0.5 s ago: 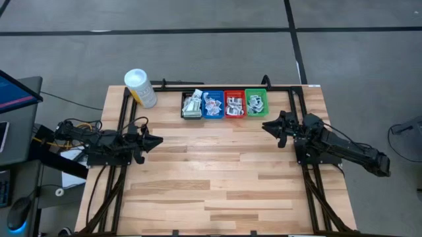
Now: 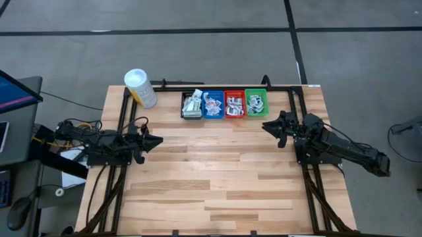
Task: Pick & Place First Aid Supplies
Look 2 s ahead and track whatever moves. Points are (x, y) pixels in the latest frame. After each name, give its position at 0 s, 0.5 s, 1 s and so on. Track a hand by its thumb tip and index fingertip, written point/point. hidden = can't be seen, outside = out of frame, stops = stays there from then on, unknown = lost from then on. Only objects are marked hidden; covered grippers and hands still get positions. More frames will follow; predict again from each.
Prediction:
human hand: outside (1, 217)/(13, 210) (1, 211)/(18, 199) stops

